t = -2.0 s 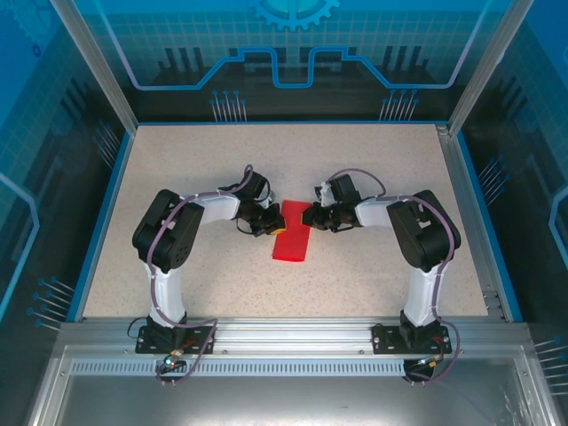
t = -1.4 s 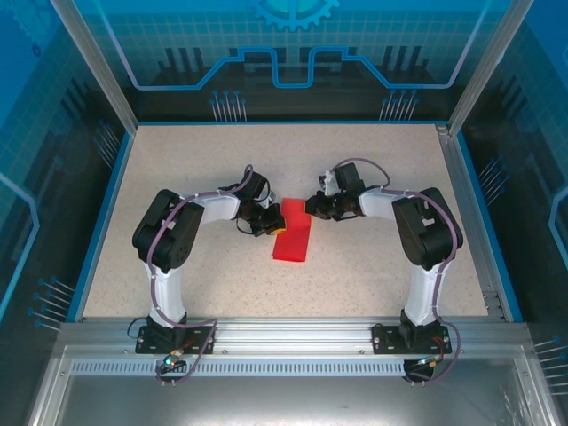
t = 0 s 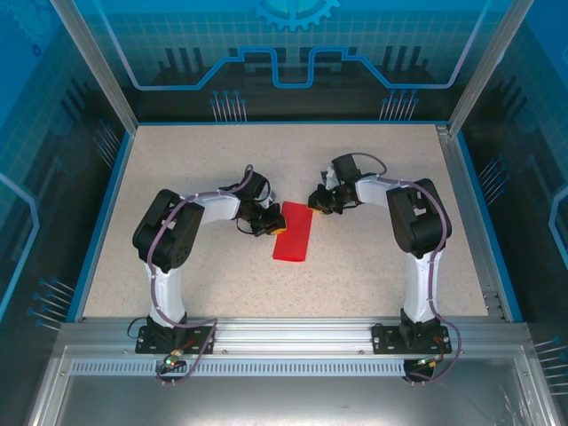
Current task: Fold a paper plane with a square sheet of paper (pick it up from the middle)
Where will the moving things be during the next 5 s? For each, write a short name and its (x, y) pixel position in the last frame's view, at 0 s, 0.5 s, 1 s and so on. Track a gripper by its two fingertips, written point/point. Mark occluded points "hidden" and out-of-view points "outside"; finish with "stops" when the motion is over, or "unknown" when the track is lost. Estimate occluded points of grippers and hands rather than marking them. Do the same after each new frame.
robot's left gripper: (284, 231)/(284, 231) (284, 231)/(284, 230) (284, 231)/(284, 230) (284, 231)/(284, 230) (284, 231)/(284, 231) (284, 231)/(284, 231) (284, 231)/(284, 231) (281, 233)/(283, 232) (270, 228)/(277, 223) (269, 230)/(277, 223) (268, 238)/(278, 229)
robot's right gripper: (309, 208)/(311, 209) (308, 204)/(310, 205) (310, 206)/(312, 207) (309, 195)/(313, 197) (297, 242)/(300, 243) (299, 258)/(301, 259) (306, 262)/(308, 263) (305, 230)/(315, 232) (296, 234)/(306, 237) (299, 239)/(308, 242) (300, 238)/(308, 242)

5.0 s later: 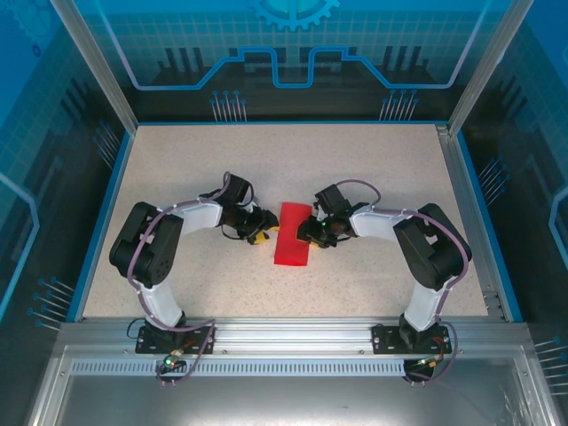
robot's left gripper: (268, 238)/(278, 230) (274, 252)/(282, 243) (280, 251)/(286, 244) (284, 238)/(287, 234) (285, 233)/(287, 231) (286, 232)/(287, 230) (285, 233)/(286, 231) (285, 233)/(286, 232) (285, 234)/(286, 231) (275, 236)/(287, 223) (273, 236)/(279, 231)
robot's right gripper: (300, 238)/(308, 242) (300, 239)/(308, 242) (300, 239)/(308, 242) (299, 238)/(308, 242) (298, 230)/(311, 233) (274, 254)/(291, 247) (276, 258)/(291, 250) (280, 254)/(292, 248) (284, 250)/(287, 249) (295, 245)/(295, 245) (310, 243)/(310, 243)

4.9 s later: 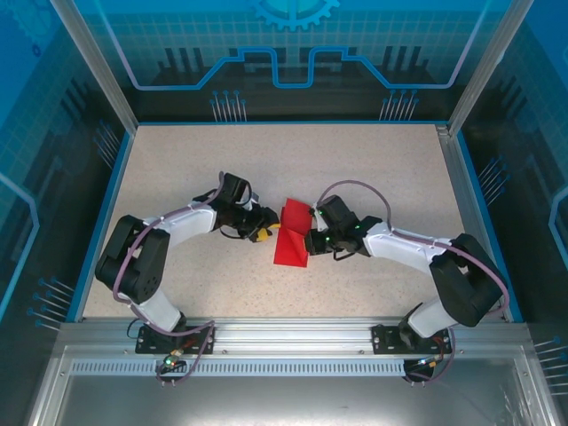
robot's left gripper: (271, 234)/(279, 227) (283, 250)/(285, 249) (282, 259)/(283, 258) (275, 254)/(276, 253) (275, 254)/(277, 253) (275, 254)/(277, 253) (275, 254)/(277, 253) (275, 254)/(277, 253) (275, 254)/(277, 253) (275, 254)/(278, 252) (278, 225)/(278, 224)
robot's right gripper: (307, 244)/(308, 244) (310, 241)/(311, 241) (309, 243)/(311, 243) (299, 237)/(300, 237) (296, 237)/(298, 238) (298, 241)/(300, 240) stops

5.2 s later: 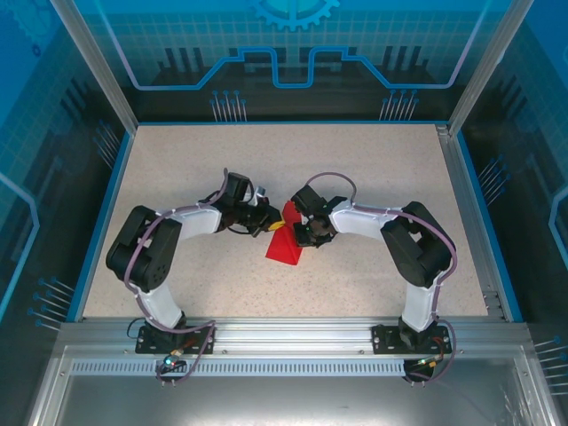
robot's left gripper: (283, 222)/(284, 222) (289, 232)/(289, 232) stops
robot's right gripper: (301, 243)/(303, 242) (301, 243)/(303, 242) (301, 243)/(303, 242) (298, 235)/(308, 234) (284, 245)/(285, 245) (282, 251)/(283, 251) (288, 254)/(289, 254) (289, 256)/(290, 256) (291, 258)/(293, 258) (295, 261)/(296, 261) (295, 262)/(297, 263)

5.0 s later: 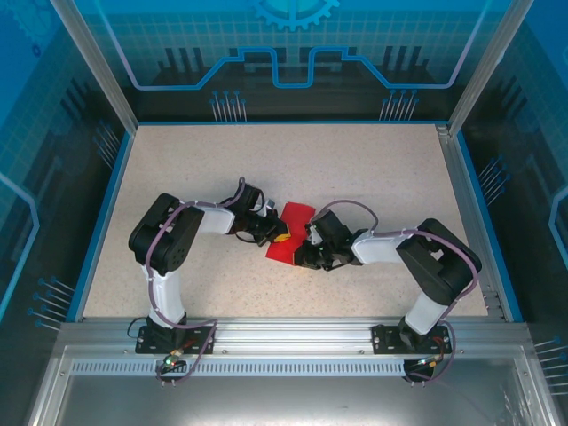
robot's right gripper: (295, 262)/(297, 262) (297, 262)/(299, 262) (289, 252)/(291, 253) (291, 255)/(292, 255) stops

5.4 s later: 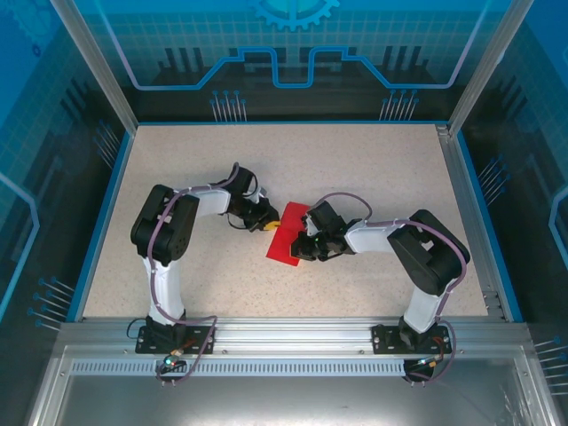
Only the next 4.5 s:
robot's left gripper: (277, 225)/(279, 224) (270, 214)/(272, 212) (289, 228)/(291, 227) (287, 235)/(288, 235) stops
robot's right gripper: (293, 255)/(294, 255) (293, 255)/(294, 255) (293, 255)/(294, 255) (294, 254)/(295, 254) (287, 247)/(289, 248) (290, 255)/(292, 256) (293, 263)/(295, 263) (303, 267)/(307, 268) (304, 244)/(312, 248) (299, 241)/(307, 246)

